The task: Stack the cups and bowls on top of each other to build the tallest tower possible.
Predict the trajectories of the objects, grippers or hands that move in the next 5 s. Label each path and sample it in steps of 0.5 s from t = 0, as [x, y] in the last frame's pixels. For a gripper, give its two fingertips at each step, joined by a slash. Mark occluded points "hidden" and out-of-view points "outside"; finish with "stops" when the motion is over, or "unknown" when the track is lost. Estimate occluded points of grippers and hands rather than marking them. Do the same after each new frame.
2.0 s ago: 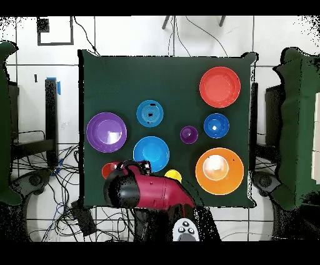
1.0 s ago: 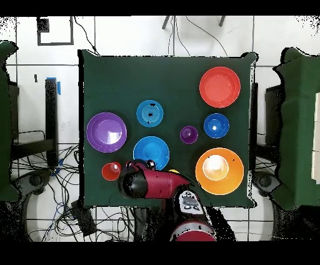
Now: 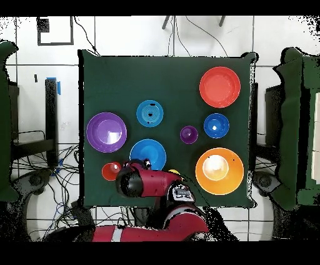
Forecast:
large blue bowl: [148, 157] [147, 157] [146, 157] [146, 157] [146, 157] [146, 157] [146, 157] [146, 157] [145, 158] [141, 157] [141, 158]
gripper: [136, 160]/[145, 160] [133, 160]/[143, 158] [141, 151]/[150, 151] [143, 149]/[153, 149] [132, 151]/[142, 150] [125, 154]/[135, 153] [123, 156]/[133, 155] [126, 157]/[135, 156] [127, 156]/[136, 156] [124, 153]/[133, 152] [125, 151]/[134, 151]

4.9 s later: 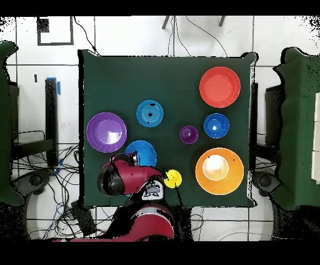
large blue bowl: [141, 158] [145, 159] [146, 160] [146, 160] [146, 160] [147, 161] [147, 161] [151, 160] [153, 155] [154, 152] [153, 150]
gripper: [124, 152]/[133, 152] [129, 144]/[138, 144] [130, 138]/[140, 139] [130, 140]/[140, 140] [129, 145]/[138, 145] [130, 151]/[139, 151] [131, 155]/[140, 154] [135, 156]/[138, 156] [137, 151]/[138, 151] [137, 148]/[137, 148] [135, 149]/[135, 149]

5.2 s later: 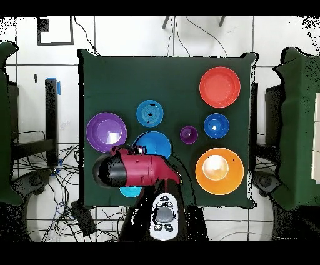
large blue bowl: [153, 150] [154, 134] [154, 117] [153, 110] [152, 106] [153, 105] [155, 107] [155, 108] [155, 109] [154, 111] [152, 112]
gripper: [134, 145]/[134, 145] [135, 124]/[135, 124] [135, 112]/[135, 112] [133, 106]/[133, 106] [133, 102]/[133, 102] [136, 101]/[136, 101] [138, 103]/[138, 103] [138, 105]/[138, 105] [138, 105]/[138, 105] [137, 107]/[137, 107] [133, 108]/[138, 108]

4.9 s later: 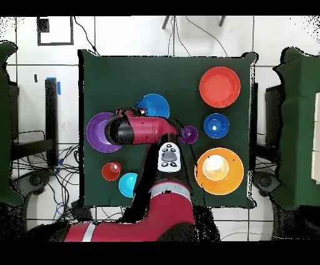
gripper: [135, 108]/[136, 108] [132, 107]/[142, 107] [135, 106]/[144, 106] [135, 107]/[145, 107] [137, 105]/[146, 106] [140, 99]/[150, 99] [139, 93]/[150, 94] [136, 95]/[147, 96] [128, 104]/[139, 105] [123, 110]/[134, 110] [121, 113]/[132, 113]

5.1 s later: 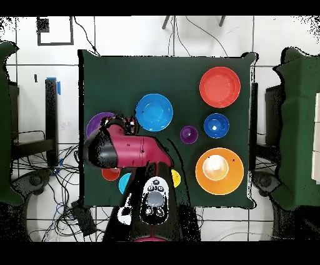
gripper: [120, 115]/[131, 115] [119, 121]/[130, 123] [122, 126]/[132, 128] [123, 128]/[133, 130] [121, 131]/[130, 133] [119, 135]/[128, 137] [119, 137]/[128, 139] [122, 138]/[130, 140] [123, 137]/[130, 139] [125, 135]/[127, 136] [123, 131]/[124, 131]

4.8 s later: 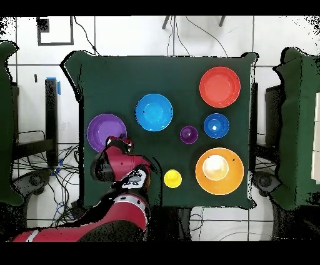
large purple bowl: [107, 134] [107, 129] [110, 126] [109, 123] [112, 120] [122, 115] [134, 109] [137, 103] [137, 106] [137, 111] [138, 111]
gripper: [124, 135]/[127, 135] [122, 127]/[122, 127] [127, 126]/[127, 126] [129, 126]/[129, 126] [129, 125]/[129, 125] [142, 118]/[142, 118] [153, 110]/[153, 110] [157, 104]/[157, 104] [155, 105]/[155, 105] [154, 110]/[154, 110] [155, 109]/[155, 109]

